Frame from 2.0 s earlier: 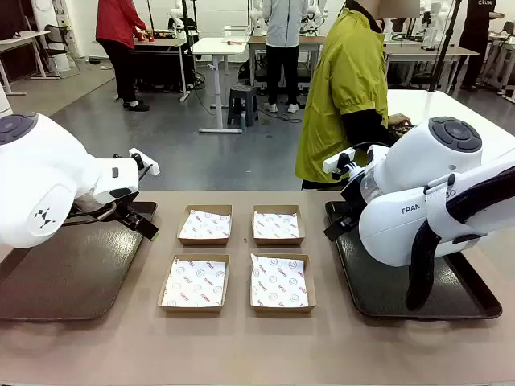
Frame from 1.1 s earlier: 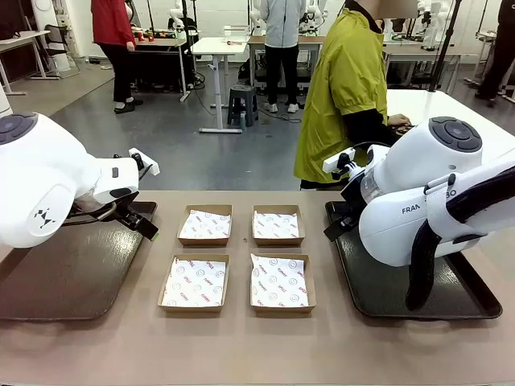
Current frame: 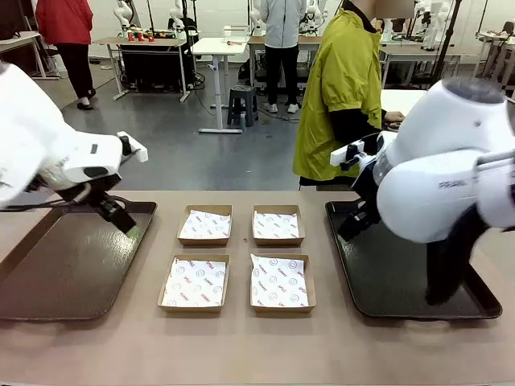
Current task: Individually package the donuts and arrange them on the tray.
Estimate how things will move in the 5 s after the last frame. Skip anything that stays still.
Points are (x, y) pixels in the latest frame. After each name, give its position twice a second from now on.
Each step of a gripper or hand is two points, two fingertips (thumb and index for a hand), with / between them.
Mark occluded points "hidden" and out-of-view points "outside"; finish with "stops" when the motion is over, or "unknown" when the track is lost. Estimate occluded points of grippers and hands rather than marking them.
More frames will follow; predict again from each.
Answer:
chocolate donut: (398, 127) (391, 120) (377, 123) (343, 125) (295, 128) (280, 139) (271, 147) (263, 150) (255, 154) (259, 150) (266, 145)
red glazed donut: hidden (387, 127) (360, 127) (318, 126) (267, 125) (249, 134) (236, 142) (225, 147) (217, 152) (220, 149) (229, 143)
purple drizzled donut: hidden hidden (385, 133) (333, 137) (269, 137) (242, 148) (226, 157) (219, 165) (213, 172) (217, 167) (226, 161)
yellow sprinkled donut: hidden (418, 122) (405, 131) (361, 136) (303, 139) (278, 152) (267, 162) (263, 167) (259, 173) (262, 168) (269, 161)
small black serving tray: (412, 133) (402, 130) (383, 134) (341, 136) (284, 138) (261, 149) (248, 158) (242, 165) (236, 170) (239, 165) (247, 159)
hand on the left: outside (385, 131)/(381, 138) (350, 137)/(344, 142) (298, 133)/(291, 138) (239, 128)/(233, 132) (216, 137)/(210, 141) (199, 145)/(192, 148) (185, 152)/(178, 157) (176, 161)/(170, 165) (181, 157)/(175, 161) (192, 151)/(186, 156)
hand on the right: (404, 118)/(401, 123) (406, 115)/(409, 119) (401, 121)/(406, 125) (370, 129)/(377, 132) (323, 134)/(330, 140) (307, 148)/(316, 154) (302, 158)/(310, 163) (298, 161)/(306, 166) (292, 165)/(300, 169) (296, 160)/(304, 165) (303, 153)/(310, 159)
robot's left gripper: (135, 234)/(110, 212) (78, 245)/(57, 220) (78, 246)/(56, 221) (72, 204)/(63, 214) (1, 145)/(18, 192) outside outside stops
robot's right gripper: (370, 221)/(342, 240) (421, 231)/(386, 251) (421, 231)/(387, 252) (430, 216)/(403, 201) (498, 197)/(511, 150) (510, 243)/outside (509, 248)/outside stops

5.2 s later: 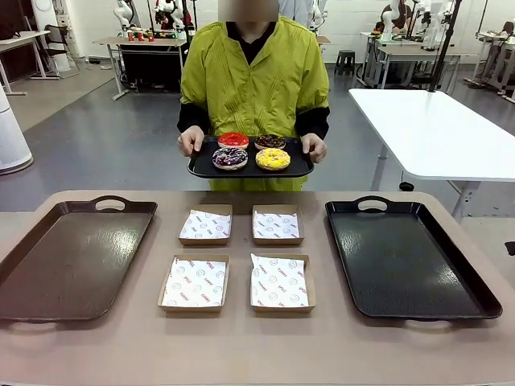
purple drizzled donut: (230, 158) (233, 156) (235, 154) (235, 154) (234, 154) (232, 155) (232, 155) (232, 155) (231, 152) (230, 149) (231, 147)
robot's right gripper: (509, 249)/outside (509, 249)/outside (474, 224)/(470, 186) (370, 204)/(340, 180) (340, 217)/(301, 216) (340, 222)/(301, 223) (340, 220)/(301, 222) (318, 202)/(285, 205) (317, 201)/(285, 204) (318, 209)/(286, 212) (310, 227)/(295, 228)

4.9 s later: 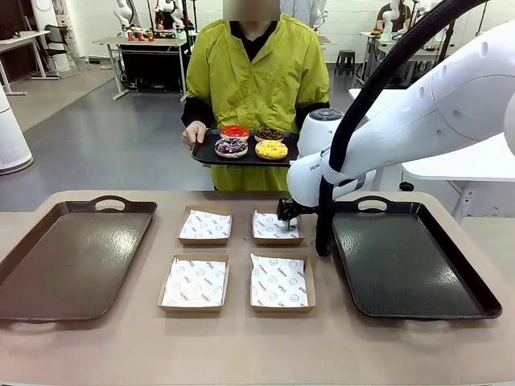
paper-lined cardboard box: (278, 225) (278, 225) (279, 226) (280, 226) (283, 179) (281, 166) stops
chocolate donut: (269, 135) (269, 135) (269, 135) (270, 134) (271, 134) (271, 136) (271, 137) (262, 122) (263, 130) (269, 145) (274, 160)
red glazed donut: (234, 133) (234, 132) (235, 132) (235, 132) (236, 132) (236, 137) (236, 139) (237, 140) (235, 141) (232, 143) (229, 144)
purple drizzled donut: (231, 147) (231, 147) (231, 147) (232, 146) (233, 147) (233, 153) (234, 155) (235, 157) (233, 158) (230, 159) (227, 161)
small black serving tray: (252, 148) (252, 148) (252, 147) (253, 147) (254, 148) (253, 153) (254, 155) (256, 155) (253, 156) (250, 158) (247, 159)
hand on the left: (200, 142)/(193, 146) (200, 141)/(193, 146) (200, 140)/(194, 146) (200, 140)/(194, 146) (201, 138)/(194, 145) (256, 118)/(265, 120) (263, 136)/(276, 137) (254, 126)/(271, 126) (233, 130)/(247, 134) (210, 138)/(218, 148) (187, 146)/(190, 162)
robot's right gripper: (314, 228)/(292, 228) (305, 226)/(290, 226) (299, 225)/(299, 225) (300, 222)/(300, 222) (310, 170)/(309, 170) (309, 160)/(308, 160) stops

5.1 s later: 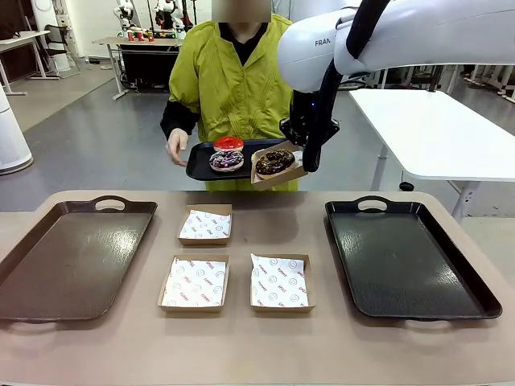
paper-lined cardboard box: (279, 165) (329, 174) (375, 188) (384, 196) (384, 196) (381, 199) (376, 204) (370, 209) (365, 216) (363, 220) (363, 221)
chocolate donut: (275, 163) (323, 174) (367, 188) (377, 197) (376, 197) (373, 200) (369, 205) (364, 210) (359, 216) (357, 220) (356, 222)
red glazed donut: (229, 145) (219, 146) (217, 145) (225, 142) (237, 139) (242, 138) (244, 138) stops
purple drizzled donut: (226, 161) (216, 161) (216, 161) (224, 156) (236, 153) (241, 152) (242, 152) stops
yellow sprinkled donut: hidden (258, 161) (258, 160) (266, 156) (277, 153) (282, 153) (284, 152) stops
small black serving tray: (246, 159) (236, 161) (236, 160) (245, 156) (256, 153) (261, 153) (263, 152) stops
hand on the left: (183, 148)/(184, 165) (181, 156)/(175, 161) (179, 155)/(174, 161) (188, 150)/(183, 156) (200, 147)/(195, 153) (205, 145)/(200, 152) (207, 145)/(202, 151) stops
hand on the right: outside (284, 155)/(293, 159) (282, 155)/(295, 160) (290, 152)/(303, 156) (300, 149)/(314, 154) (305, 149)/(319, 153) (307, 148)/(321, 153) (309, 148)/(322, 153) stops
robot's left gripper: outside (37, 142)/(23, 183) (108, 161)/(74, 184) (155, 183)/(119, 191) (185, 198)/(150, 201) (188, 200)/(154, 203) (188, 200)/(153, 203) (188, 216)/(154, 215) (191, 217)/(158, 217) (192, 221)/(159, 221) (184, 226)/(177, 226)
robot's right gripper: (307, 157)/(307, 157) (363, 171)/(362, 171) (408, 185)/(408, 185) (410, 198)/(409, 198) (410, 195)/(409, 195) (410, 195)/(409, 195) (407, 197)/(406, 197) (394, 206)/(393, 206) (387, 214)/(387, 213) (384, 217)/(383, 217) (400, 217)/(370, 213)

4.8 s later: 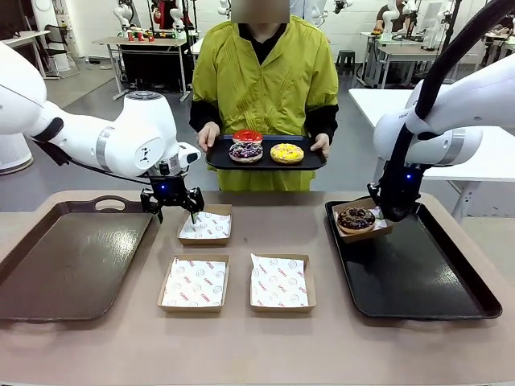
paper-lined cardboard box: (206, 225) (206, 225) (203, 224) (203, 224) (201, 207) (199, 182) (199, 174) stops
red glazed donut: (247, 138) (247, 138) (247, 138) (247, 138) (246, 135) (246, 133) (245, 134) (245, 130) (224, 135) (200, 175) (204, 177)
hand on the left: (210, 146)/(205, 151) (210, 146)/(205, 151) (209, 146)/(204, 151) (209, 146)/(204, 152) (209, 140)/(203, 148) (217, 132)/(211, 143) (240, 136)/(252, 135) (241, 135)/(254, 138) (211, 138)/(224, 142) (180, 175)/(191, 185) (196, 135)/(204, 137)
robot's left gripper: (190, 223)/(167, 223) (191, 226)/(173, 227) (183, 225)/(181, 225) (182, 224)/(181, 224) (176, 197)/(176, 197) (176, 174)/(175, 174) (174, 165)/(173, 165) stops
robot's right gripper: (391, 217)/(376, 215) (398, 218)/(373, 214) (403, 216)/(370, 211) (404, 213)/(371, 206) (444, 204)/(416, 181) (513, 204)/(505, 170) outside stops

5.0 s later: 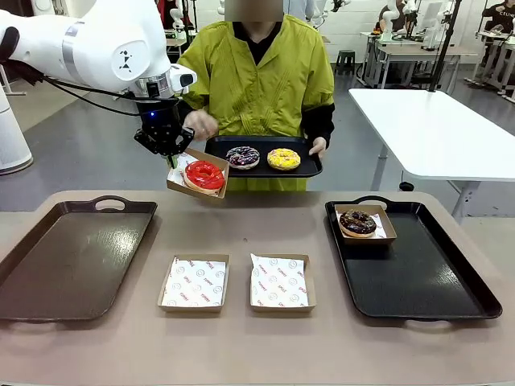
paper-lined cardboard box: (198, 175) (161, 178) (124, 182) (99, 189) (92, 200) (90, 205) (92, 208) (99, 215) (104, 215) (109, 216) (113, 217)
red glazed donut: (204, 177) (168, 181) (133, 184) (109, 192) (101, 204) (98, 209) (100, 212) (106, 218) (111, 218) (116, 219) (120, 220)
purple drizzled donut: (242, 158) (237, 157) (232, 156) (231, 155) (236, 152) (239, 149) stops
small black serving tray: (263, 156) (258, 156) (253, 156) (251, 155) (256, 154) (259, 152) stops
hand on the left: (196, 135)/(204, 137) (195, 141)/(198, 144) (194, 147)/(191, 152) (195, 149)/(189, 156) (200, 147)/(194, 153) (203, 145)/(198, 151) stops
robot's left gripper: (174, 165)/(173, 165) (173, 166)/(173, 166) (124, 162)/(124, 162) (69, 185)/(68, 185) (65, 198)/(65, 198) (66, 197)/(65, 197) (68, 201)/(68, 201) (75, 209)/(75, 209) (81, 210)/(80, 210) (87, 211)/(86, 211) (96, 212)/(84, 213)
robot's right gripper: outside outside (477, 200)/(462, 167) (402, 216)/(372, 195) (375, 241)/(341, 226) (376, 240)/(343, 224) (368, 246)/(333, 232) (341, 274)/(302, 265) (332, 281)/(293, 276) (329, 287)/(290, 283) (319, 287)/(296, 285)

